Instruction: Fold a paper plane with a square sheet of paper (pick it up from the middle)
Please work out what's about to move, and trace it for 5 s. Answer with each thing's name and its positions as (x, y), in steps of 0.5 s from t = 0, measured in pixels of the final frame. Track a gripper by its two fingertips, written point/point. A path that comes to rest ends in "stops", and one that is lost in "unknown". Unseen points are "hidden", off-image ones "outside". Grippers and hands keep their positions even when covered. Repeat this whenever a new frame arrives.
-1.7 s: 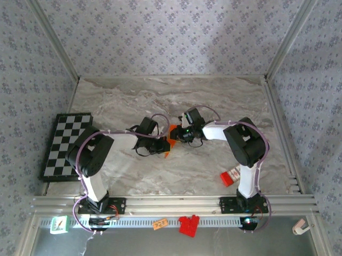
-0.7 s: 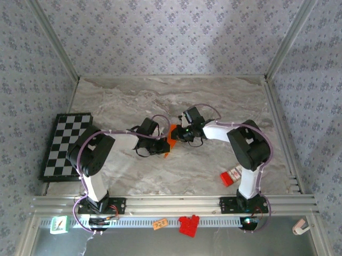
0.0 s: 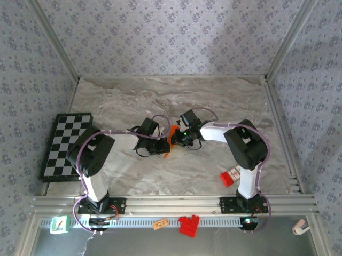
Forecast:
robot's left gripper: (170, 151)/(170, 151) (171, 147)/(172, 147) (169, 151)/(169, 151) (166, 156)/(166, 156) (160, 158)/(160, 158) (168, 150)/(168, 150) stops
robot's right gripper: (172, 143)/(173, 143) (173, 143)/(174, 143) (172, 143)/(174, 143) (172, 143)/(173, 143) (172, 143)/(173, 144) (172, 144)/(173, 145) (174, 143)/(175, 143) (177, 138)/(179, 138) (179, 138)/(180, 138) (188, 129)/(189, 130) (196, 121)/(198, 122)

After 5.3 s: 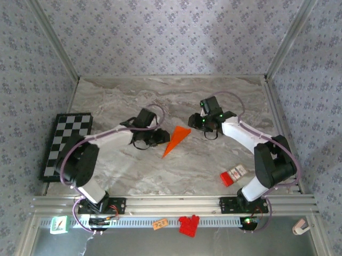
orange paper plane: (177, 138) (177, 138) (177, 138) (176, 138) (165, 135) (151, 132) (152, 140) (155, 142) (157, 142) (157, 141) (154, 140)
robot's left gripper: (165, 142)/(169, 141) (131, 132)/(144, 127) (118, 132)/(135, 128) (118, 132)/(136, 128) (117, 132)/(134, 127) (115, 139)/(130, 130) (131, 144)/(140, 137) (142, 148)/(147, 143) (149, 144)/(151, 142) (149, 141)/(149, 141) (145, 143)/(145, 143)
robot's right gripper: (191, 123)/(197, 125) (174, 134)/(185, 136) (174, 138)/(185, 141) (178, 139)/(184, 141) (180, 137)/(180, 137) (157, 129)/(157, 129) (159, 139)/(159, 139) (160, 140)/(162, 140) (161, 140)/(163, 140) stops

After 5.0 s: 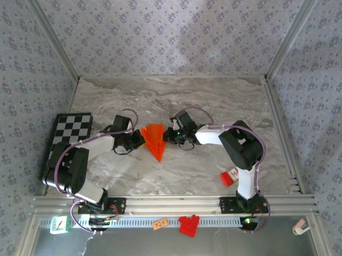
orange paper plane: (154, 140) (155, 140) (156, 140) (156, 141) (158, 142) (157, 141) (156, 138) (158, 124) (161, 123) (164, 121) (166, 120)
robot's left gripper: (145, 143)/(145, 143) (144, 144)/(148, 142) (150, 148)/(155, 145) (156, 148)/(160, 145) (157, 149)/(161, 146) (156, 148)/(159, 146) (154, 144)/(155, 143) (157, 124)/(158, 124) (161, 119)/(163, 119) (161, 121)/(164, 122) (162, 122)/(165, 123)
robot's right gripper: (163, 139)/(164, 139) (164, 139)/(164, 140) (164, 140)/(164, 140) (163, 140)/(164, 140) (162, 140)/(163, 141) (161, 140)/(164, 141) (168, 133)/(176, 136) (186, 130)/(197, 134) (191, 136)/(202, 139) stops

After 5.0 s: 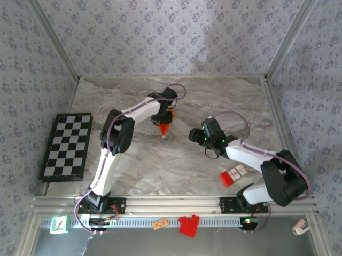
orange paper plane: (166, 120) (166, 116) (166, 111) (167, 110) (162, 109) stops
robot's left gripper: (162, 122)/(165, 123) (159, 120)/(165, 120) (159, 116)/(165, 116) (160, 114)/(167, 114) (159, 114)/(167, 113) (154, 102)/(166, 101) (113, 102)/(134, 100) (89, 125)/(108, 119) (89, 131)/(108, 127) (99, 127)/(117, 126) (99, 121)/(117, 120)
robot's right gripper: (192, 135)/(202, 138) (192, 134)/(202, 138) (192, 132)/(206, 137) (191, 132)/(207, 137) (191, 132)/(206, 137) (196, 128)/(213, 132) (221, 107)/(242, 111) (248, 121)/(267, 130) (239, 125)/(258, 130) (229, 123)/(248, 124) (229, 120)/(247, 121)

